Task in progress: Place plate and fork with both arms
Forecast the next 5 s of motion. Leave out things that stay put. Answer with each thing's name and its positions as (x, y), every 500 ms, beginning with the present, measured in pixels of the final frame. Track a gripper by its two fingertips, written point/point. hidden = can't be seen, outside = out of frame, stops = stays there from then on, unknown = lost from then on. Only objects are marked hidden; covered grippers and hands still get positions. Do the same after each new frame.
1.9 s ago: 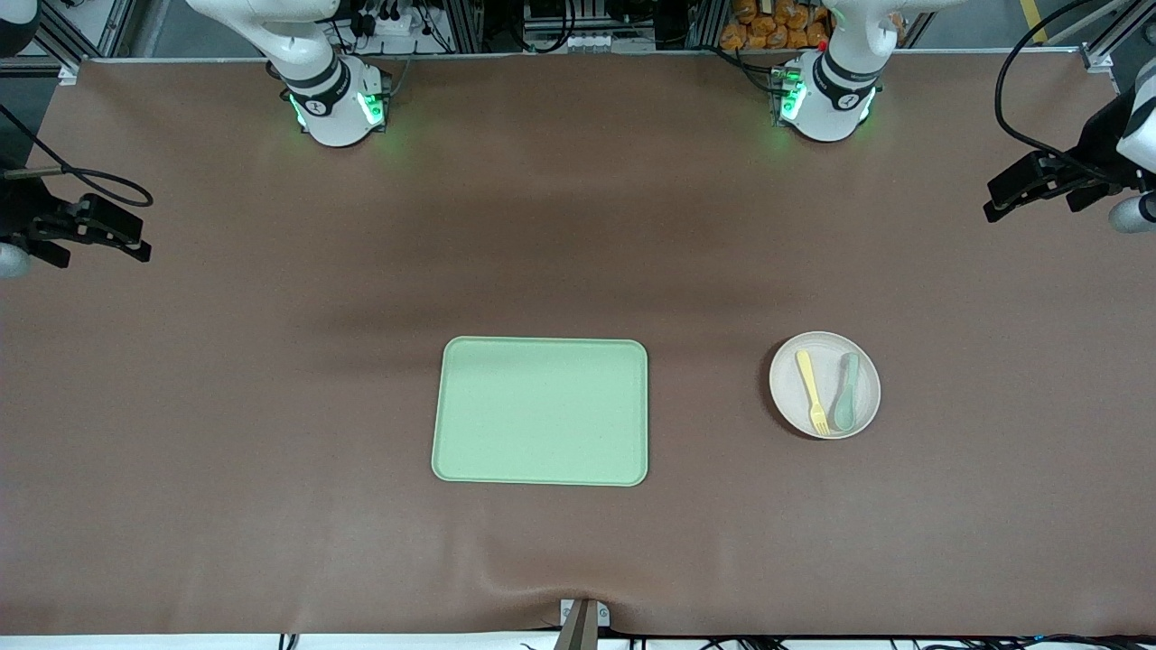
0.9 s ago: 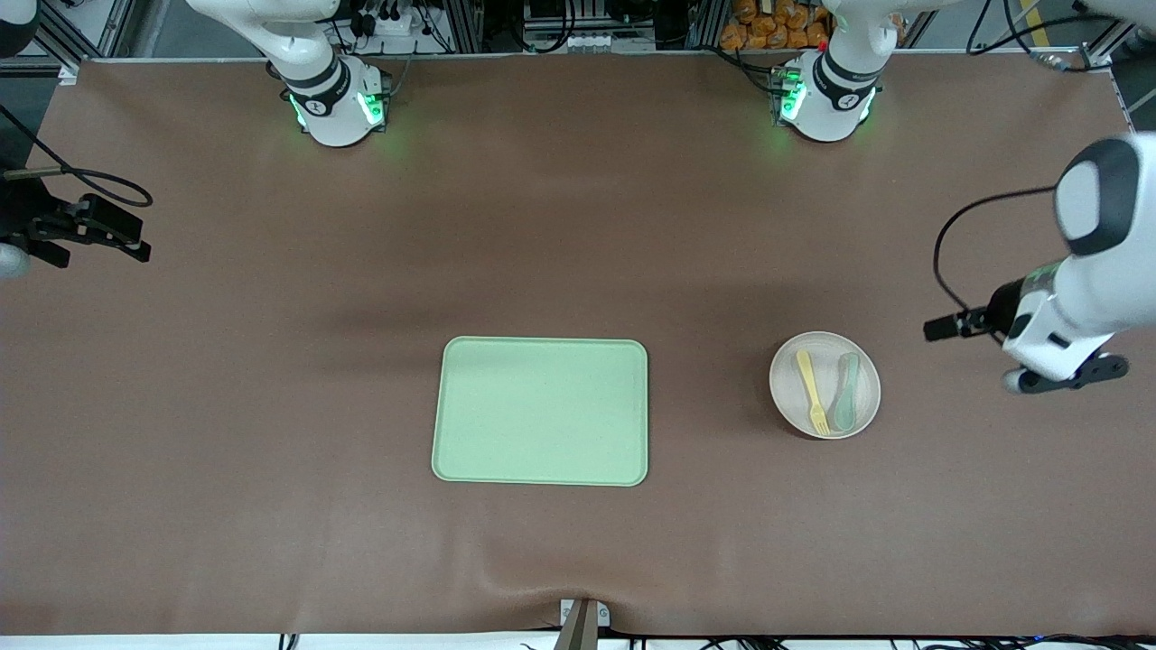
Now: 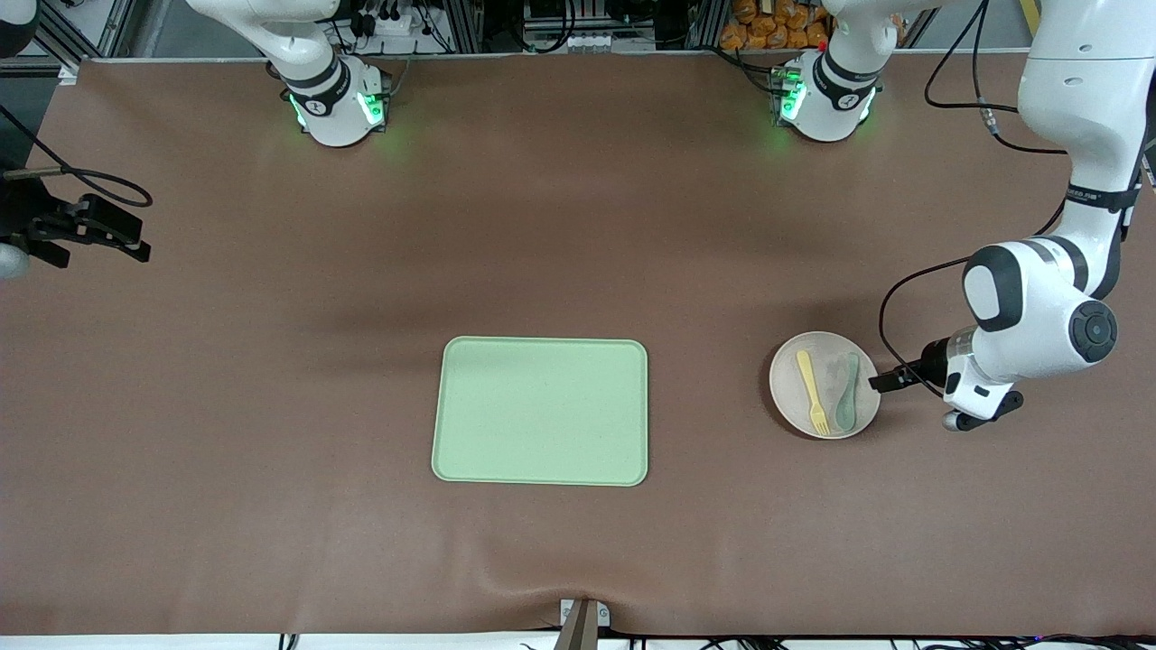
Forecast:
round beige plate: (825, 385) (825, 385) (825, 385) (808, 391) (791, 398) (773, 404) (685, 392) (631, 405) (596, 410) (586, 412) (587, 412)
yellow fork: (813, 394) (813, 394) (813, 394) (797, 401) (781, 408) (764, 415) (674, 401) (622, 414) (587, 419) stops
pale green spoon: (847, 392) (847, 392) (847, 392) (832, 397) (818, 403) (802, 408) (714, 398) (659, 409) (622, 414) (611, 414) (613, 410)
robot's left gripper: (873, 385)/(907, 370) (869, 384)/(895, 372) (869, 383)/(887, 375) (869, 381)/(877, 377) (854, 385)/(857, 383) (826, 386)/(828, 386) (739, 378)/(741, 378) (675, 390)/(677, 390) (647, 398)/(649, 398) (635, 398)/(637, 398) (629, 398)/(643, 396)

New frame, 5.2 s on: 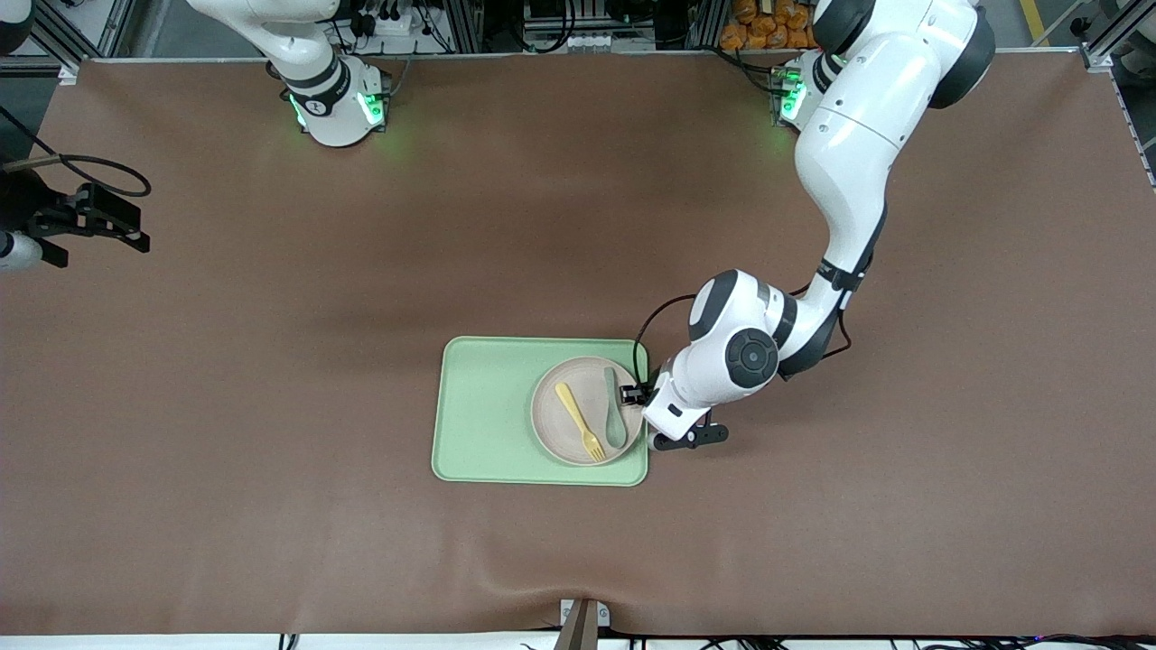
robot's left gripper: (622, 400)/(649, 397) (677, 408)/(730, 402) (856, 380)/(919, 369) (951, 331)/(1019, 316) (967, 296)/(1039, 284) (975, 296)/(1046, 284) stops
robot's right gripper: (69, 259)/(145, 245) (143, 271)/(212, 257) (315, 352)/(380, 329) (446, 401)/(503, 374) (495, 432)/(546, 408) (524, 429)/(571, 406) (537, 427)/(579, 406) (540, 432)/(580, 412) (544, 430)/(583, 411) (555, 425)/(582, 410) (565, 419)/(574, 414)

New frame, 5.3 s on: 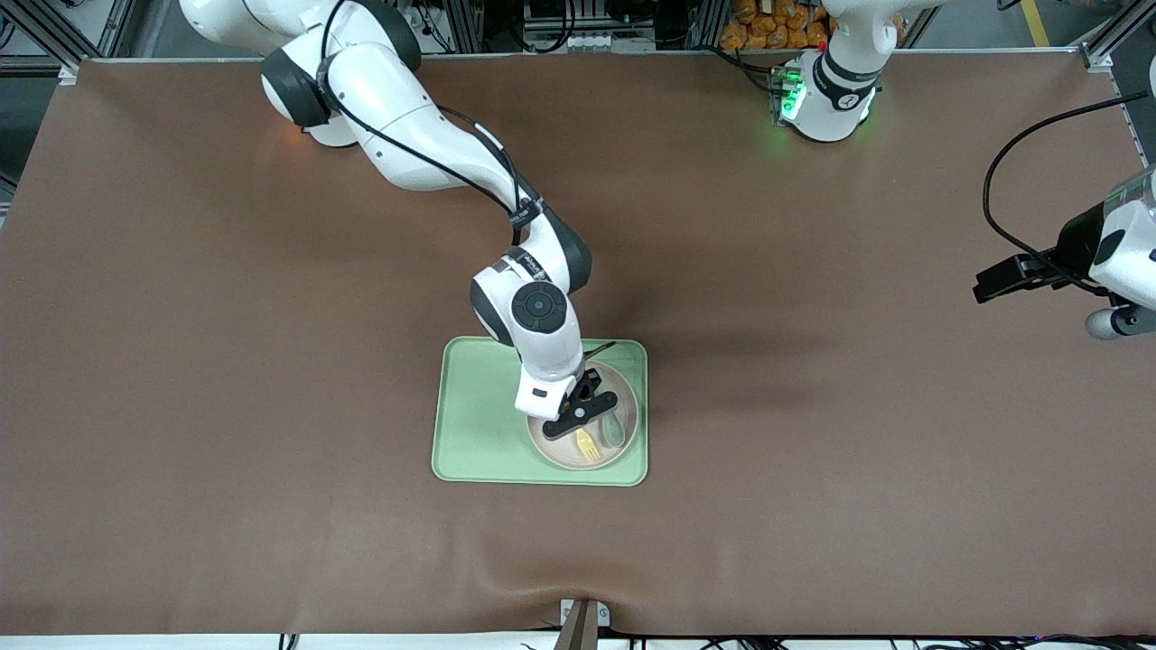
yellow fork: (574, 424) (541, 423) (508, 422) (481, 420) (483, 417) stops
robot's left gripper: (980, 297)/(1047, 283) (977, 297)/(1045, 284) (977, 298)/(1044, 284) (976, 297)/(1045, 283) (980, 283)/(1050, 270) (975, 258)/(1048, 246) (971, 248)/(1046, 237) (973, 241)/(1050, 236) stops
robot's right gripper: (563, 414)/(571, 410) (556, 415)/(565, 412) (490, 427)/(500, 425) (475, 405)/(484, 405) (470, 399)/(493, 400) (440, 404)/(490, 408) (306, 417)/(362, 424) (158, 372)/(222, 367) (79, 262)/(155, 258) (73, 229)/(151, 223) (51, 235)/(129, 231)

